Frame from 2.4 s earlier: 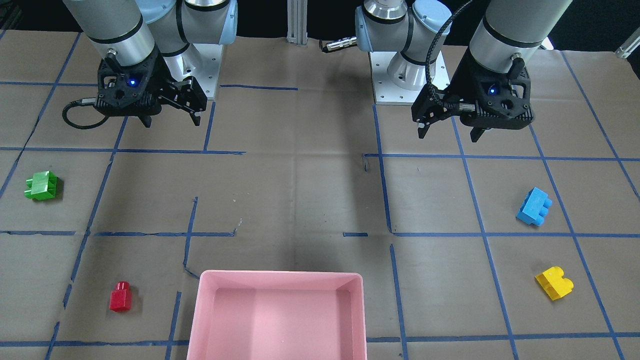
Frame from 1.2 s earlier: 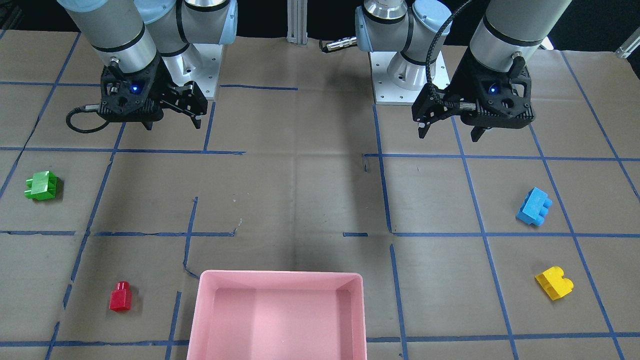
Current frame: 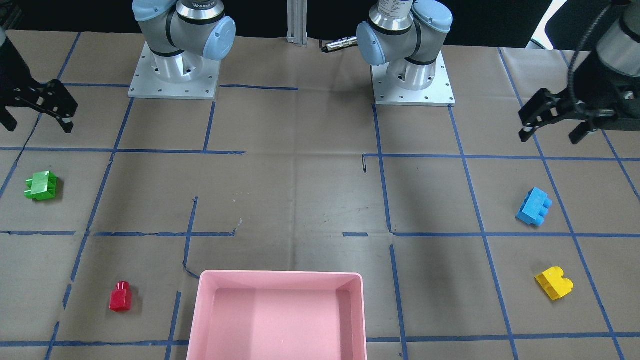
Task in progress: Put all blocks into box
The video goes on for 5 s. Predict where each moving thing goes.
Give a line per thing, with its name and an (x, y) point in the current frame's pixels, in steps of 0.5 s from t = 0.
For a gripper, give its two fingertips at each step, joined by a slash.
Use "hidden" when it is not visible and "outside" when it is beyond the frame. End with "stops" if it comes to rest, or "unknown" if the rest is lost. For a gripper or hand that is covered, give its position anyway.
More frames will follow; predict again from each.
blue block: (535, 206) (535, 206) (535, 206) (535, 206) (535, 206) (535, 206) (535, 206) (535, 206) (534, 207) (550, 210) (576, 212)
robot's left gripper: (567, 142)/(521, 140) (619, 137)/(576, 130) (608, 156)/(570, 131) (591, 192)/(557, 167) (571, 219)/(539, 195) (556, 224)/(526, 202) (547, 220)/(518, 198) (545, 219)/(517, 198) (540, 218)/(520, 203) (544, 219)/(525, 204) (582, 220)/(559, 205)
robot's right gripper: (70, 132)/(19, 129) (27, 132)/outside (14, 150)/outside (38, 167)/outside (54, 179)/(15, 184) (55, 183)/(16, 190) (55, 182)/(17, 190) (56, 183)/(19, 191) (56, 185)/(21, 193) (53, 186)/(25, 192) (49, 186)/(24, 191)

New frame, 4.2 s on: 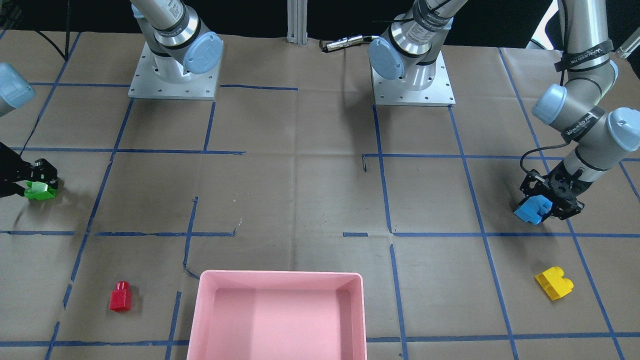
green block: (40, 187) (35, 187) (29, 187) (2, 185) (5, 201) (9, 218) (56, 238) (129, 261) (196, 284) (251, 308) (260, 315)
blue block: (534, 208) (560, 210) (587, 213) (563, 253) (468, 280) (372, 307) (329, 319) (317, 323) (308, 326) stops
robot's left gripper: (540, 218)/(522, 204) (556, 219)/(535, 205) (595, 224)/(569, 209) (576, 263)/(545, 249) (496, 322)/(462, 313) (378, 328)/(346, 323) (334, 330)/(303, 327) (342, 328)/(294, 326) (422, 326)/(370, 327) (535, 323)/(487, 329) (615, 292)/(573, 301)
robot's right gripper: (55, 186)/(23, 192) (51, 186)/(27, 191) (41, 186)/(15, 191) (7, 185)/outside (0, 196)/outside (11, 218)/outside (56, 257)/(22, 262) (143, 280)/(113, 281) (221, 290)/(193, 289) (277, 321)/(247, 320) (293, 324)/(252, 322)

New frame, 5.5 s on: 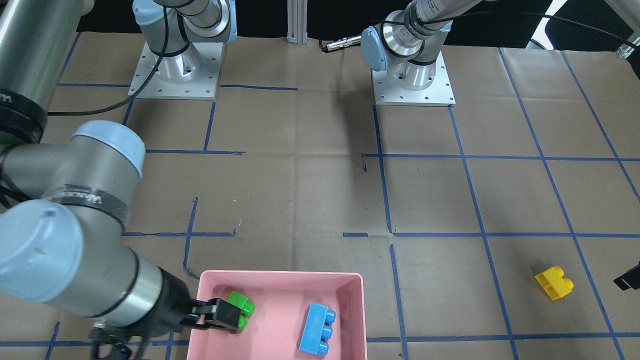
red block: hidden hidden hidden (121, 297) (121, 297) (121, 297) (114, 292) (102, 285) (91, 277) (132, 287) (176, 298)
yellow block: (554, 283) (554, 283) (554, 283) (554, 283) (554, 283) (554, 283) (566, 285) (586, 288) (606, 292) (553, 298) (495, 304)
robot's left gripper: outside/(618, 285) (615, 256)/(594, 281) (579, 258)/(560, 282) (572, 262)/(553, 285) (568, 269)/(550, 291) (563, 269)/(544, 291) (559, 275)/(547, 290) (567, 280)/(554, 294) (609, 284)/(591, 296) (612, 284)/(586, 292) (532, 294)/(501, 295)
robot's right gripper: (236, 325)/(188, 324) (131, 298)/(77, 297) (120, 289)/(70, 289) (132, 291)/(86, 294) (137, 294)/(95, 295) (140, 297)/(99, 298) (131, 298)/(112, 299) (121, 299)/(104, 299) (104, 281)/(86, 282) (109, 265)/(91, 266) (173, 286)/(157, 286)

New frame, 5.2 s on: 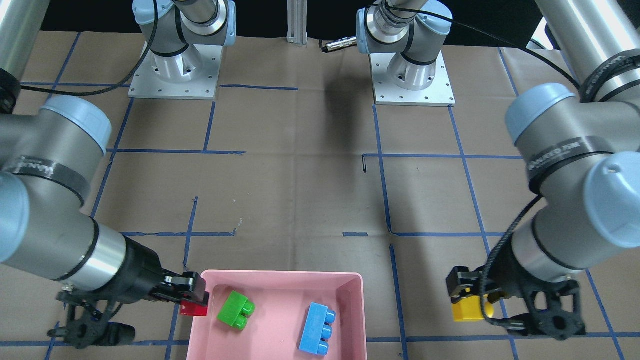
red block: (194, 302) (220, 310) (246, 317) (255, 320) stops
yellow block: (471, 306) (416, 319) (361, 332) (344, 335) stops
robot's left gripper: (489, 298)/(457, 298) (405, 312)/(373, 310) (367, 322)/(335, 321) (366, 331)/(321, 331) (420, 328)/(368, 332) (507, 278)/(453, 283) (492, 179)/(442, 183) (468, 144)/(420, 143) (466, 140)/(416, 137) (469, 140)/(419, 136) (464, 143)/(414, 138)
robot's right gripper: (204, 299)/(188, 299) (256, 317)/(240, 316) (264, 313)/(227, 312) (205, 303)/(162, 304) (132, 253)/(81, 250) (132, 190)/(76, 187) (177, 154)/(123, 155) (204, 146)/(155, 148) stops

